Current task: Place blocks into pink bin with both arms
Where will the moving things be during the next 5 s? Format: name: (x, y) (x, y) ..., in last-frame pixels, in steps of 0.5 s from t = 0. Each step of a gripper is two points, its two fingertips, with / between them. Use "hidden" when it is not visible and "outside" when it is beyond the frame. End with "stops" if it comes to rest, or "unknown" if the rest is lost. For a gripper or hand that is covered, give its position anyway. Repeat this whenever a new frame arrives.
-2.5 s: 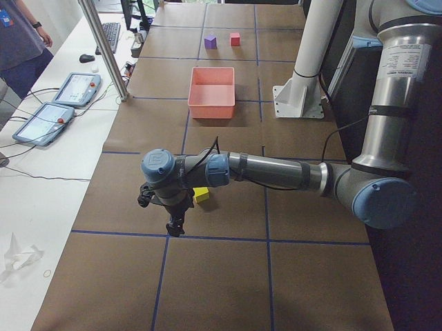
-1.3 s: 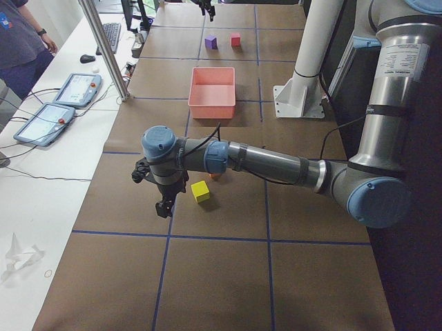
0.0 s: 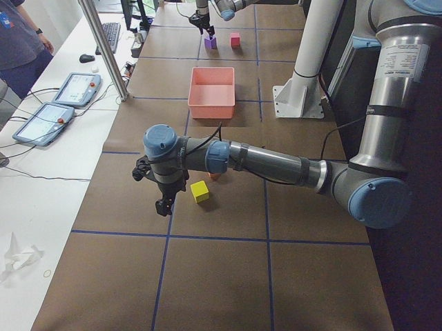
purple block: (211, 42) (211, 42) (212, 43) (212, 43) (206, 48) (203, 56) (203, 68) (204, 81) stops
robot's left gripper: (170, 213)/(183, 192) (170, 213)/(183, 192) (170, 213)/(183, 192) (170, 213)/(183, 192) (169, 212)/(182, 191) (167, 209)/(181, 188) (170, 198)/(183, 179) (181, 195)/(192, 177) (197, 196)/(197, 177) (205, 194)/(201, 176) (204, 196)/(200, 179)
robot's right gripper: (212, 39)/(204, 35) (214, 41)/(206, 36) (217, 44)/(209, 40) (216, 44)/(211, 42) (208, 45)/(203, 41) (206, 60)/(206, 55) (213, 75)/(215, 69) (212, 72)/(215, 64) (206, 58)/(206, 50) (204, 52)/(203, 44) (204, 51)/(204, 44)

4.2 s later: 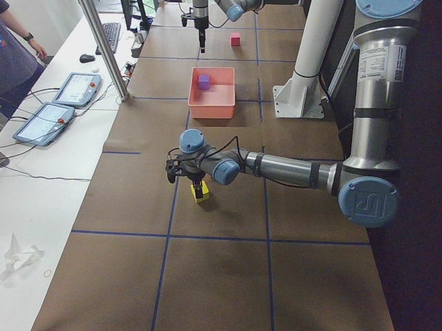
yellow block: (200, 191) (200, 191) (200, 191) (195, 180) (187, 163) (180, 146) (184, 118) (201, 96) (212, 96) (212, 93) (211, 90)
robot's left gripper: (199, 196)/(197, 177) (206, 194)/(201, 176) (204, 198)/(200, 181) (206, 201)/(202, 184) (204, 199)/(201, 185) (188, 166)/(187, 155) (185, 121)/(185, 111) (205, 94)/(205, 85) (218, 91)/(217, 78) stops
robot's right gripper: (204, 54)/(204, 46) (204, 51)/(203, 44) (204, 51)/(204, 44) (205, 51)/(204, 43) (207, 50)/(206, 42) (207, 41)/(204, 34) (216, 25)/(211, 18) (231, 16)/(226, 10) (234, 19)/(231, 13) (234, 31)/(232, 24) (236, 36)/(234, 30)

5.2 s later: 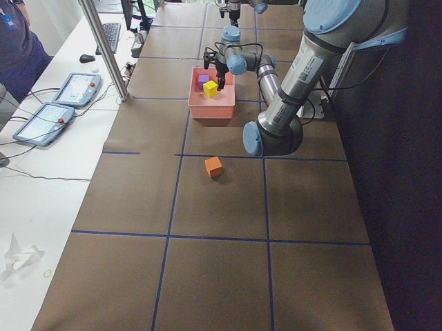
robot's left gripper: (219, 91)/(218, 78) (219, 92)/(218, 79) (222, 102)/(224, 89) (218, 116)/(225, 105) (215, 143)/(225, 131) (221, 158)/(227, 144) (224, 162)/(220, 147) (222, 169)/(217, 155) (219, 173)/(214, 159) (217, 177)/(214, 164) (217, 175)/(214, 163)
robot's right gripper: (237, 38)/(234, 32) (238, 43)/(235, 36) (234, 45)/(232, 40) (221, 51)/(221, 46) (221, 58)/(222, 53) (227, 68)/(229, 59) (228, 66)/(229, 57) stops

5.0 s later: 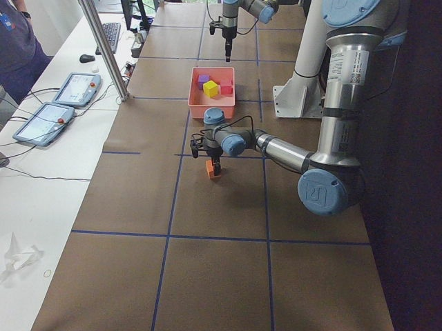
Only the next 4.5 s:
orange block: (213, 168) (207, 145) (200, 121) (202, 110) (210, 108) (217, 105) hidden hidden hidden (220, 103)
robot's left gripper: (216, 174)/(214, 162) (209, 156)/(208, 146) (200, 126)/(199, 117) (202, 96)/(201, 87) (215, 88)/(213, 78) (215, 99)/(216, 88) (189, 130)/(196, 117) (181, 186)/(190, 167) (208, 231)/(213, 208) (208, 234)/(213, 211)
robot's right gripper: (228, 62)/(229, 53) (221, 55)/(221, 46) (218, 48)/(217, 40) (213, 33)/(211, 26) (216, 15)/(212, 9) (227, 5)/outside outside stops

